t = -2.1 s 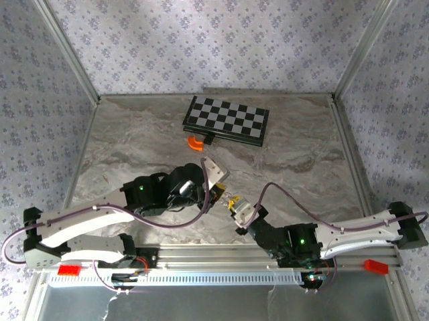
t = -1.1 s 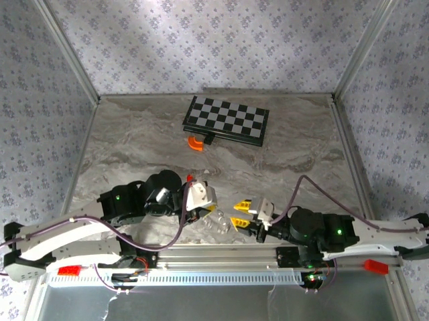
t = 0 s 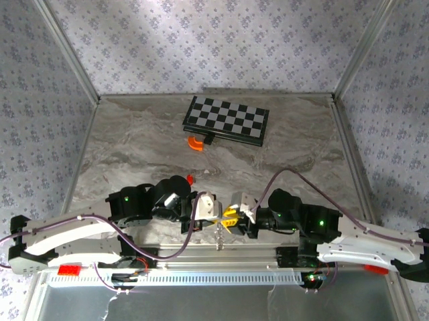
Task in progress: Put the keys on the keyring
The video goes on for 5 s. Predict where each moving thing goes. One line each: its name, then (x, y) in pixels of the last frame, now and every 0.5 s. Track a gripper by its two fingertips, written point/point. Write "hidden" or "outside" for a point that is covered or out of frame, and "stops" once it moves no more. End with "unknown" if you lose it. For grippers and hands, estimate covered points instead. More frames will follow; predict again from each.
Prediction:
robot's left gripper: (217, 217)/(217, 217) (216, 219)/(216, 219) (216, 218)/(216, 218) (216, 218)/(216, 218) (217, 217)/(217, 217) (217, 217)/(217, 217) (217, 217)/(217, 217) (217, 218)/(217, 218) (218, 218)/(218, 218) (218, 217)/(218, 220) (208, 209)/(209, 221)
robot's right gripper: (222, 222)/(223, 215) (219, 223)/(220, 217) (224, 226)/(225, 219) (221, 228)/(222, 220) (220, 233)/(221, 225) (223, 229)/(224, 222) (222, 226)/(223, 220) (220, 222)/(221, 219) (219, 222)/(220, 220) (219, 220)/(220, 220) (225, 219)/(225, 219)

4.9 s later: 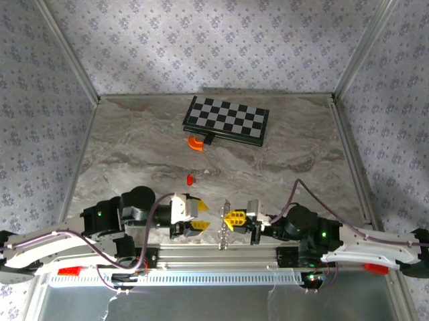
large metal keyring with small rings: (224, 225) (220, 227) (219, 226) (221, 225) (212, 221) (214, 222) (212, 224) (212, 225) (218, 222) stops
robot's left gripper: (208, 209)/(209, 222) (217, 209)/(218, 218) (222, 215)/(222, 217) (221, 216)/(221, 216) (208, 211)/(208, 211) (208, 213)/(208, 213) (209, 214)/(209, 214) (210, 214)/(210, 215) (208, 207)/(209, 217) (213, 204)/(215, 212) (213, 207)/(214, 210)
robot's right gripper: (225, 219)/(225, 219) (223, 220)/(223, 220) (223, 219)/(223, 219) (223, 219)/(223, 218) (226, 225)/(229, 212) (221, 224)/(223, 214) (214, 220)/(215, 212) (213, 215)/(213, 215) (220, 212)/(220, 212) stops

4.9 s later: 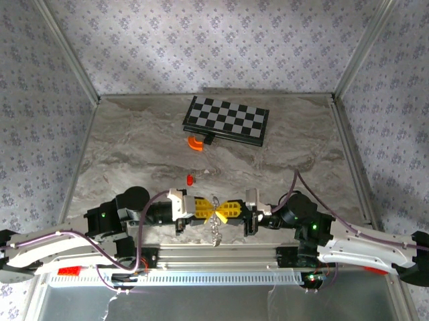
large metal keyring with small rings: (215, 221) (214, 223) (214, 219) (214, 220) (216, 220) (217, 220) (212, 215) (209, 206) (196, 197) (184, 191) (180, 188)
robot's left gripper: (213, 206)/(214, 210) (213, 207)/(214, 210) (213, 205)/(214, 211) (214, 206)/(214, 211) (216, 211)/(216, 212) (217, 206)/(217, 207) (213, 203)/(213, 203) (207, 197)/(207, 197) (191, 185)/(191, 185) (179, 181)/(179, 181) (173, 177)/(173, 177)
robot's right gripper: (217, 212)/(217, 211) (214, 211)/(214, 211) (215, 211)/(215, 211) (216, 211)/(216, 211) (217, 211)/(217, 211) (219, 219)/(219, 203) (234, 203)/(247, 181) (234, 172)/(255, 165) (211, 168)/(229, 163) (189, 171)/(203, 167) (186, 173)/(196, 171)

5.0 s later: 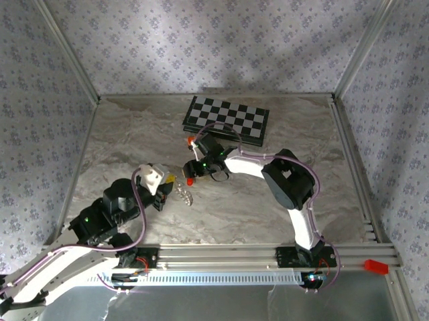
key with red tag: (192, 179) (192, 179) (192, 179) (193, 181) (204, 189) (221, 203) (221, 203) (221, 203) (221, 203) (222, 203) hidden
robot's right gripper: (186, 173)/(196, 171) (190, 176)/(196, 174) (189, 174)/(194, 173) (192, 176)/(196, 175) (208, 185)/(211, 185) (219, 204)/(226, 202) (214, 195)/(222, 190) (219, 206)/(225, 200) (219, 205)/(222, 202) (223, 201)/(223, 201) (234, 204)/(234, 203)

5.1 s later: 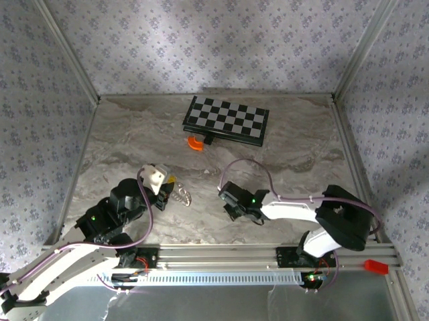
robot's right gripper: (232, 204)/(232, 204) (227, 203)/(231, 200) (226, 182)/(239, 176) (227, 199)/(236, 195) (229, 204)/(235, 201) (229, 202)/(232, 201) (231, 200)/(231, 200) (233, 205)/(233, 205) (232, 201)/(232, 201) (231, 197)/(243, 192) (229, 192)/(239, 189)

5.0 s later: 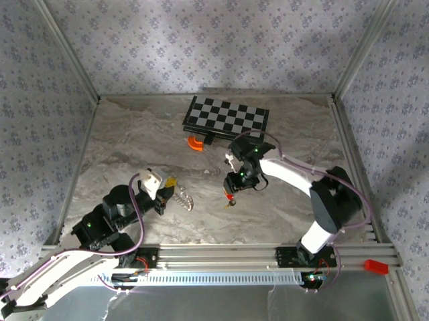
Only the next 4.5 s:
large metal keyring with small rings: (180, 194) (182, 194) (181, 194) (182, 194) (183, 196) (183, 196) (184, 196) (186, 197) (195, 212) (200, 220)
key with red tag: (229, 199) (229, 199) (229, 199) (229, 199) (230, 199) (231, 198) (232, 198) (226, 197) (217, 204) (213, 211)
robot's left gripper: (175, 181)/(175, 181) (175, 181)/(176, 181) (176, 182)/(176, 182) (176, 182)/(176, 182) (178, 183)/(178, 183) (178, 183)/(178, 183) (178, 183)/(178, 183) (180, 184)/(180, 184) (193, 198)/(193, 199) (197, 210)/(197, 210)
robot's right gripper: (229, 192)/(239, 189) (231, 199)/(238, 197) (232, 200)/(236, 199) (234, 200)/(234, 199) (237, 202)/(237, 202) (236, 200)/(236, 200) (236, 198)/(236, 198) (230, 196)/(230, 195) (216, 198)/(216, 198) (213, 213)/(213, 213)

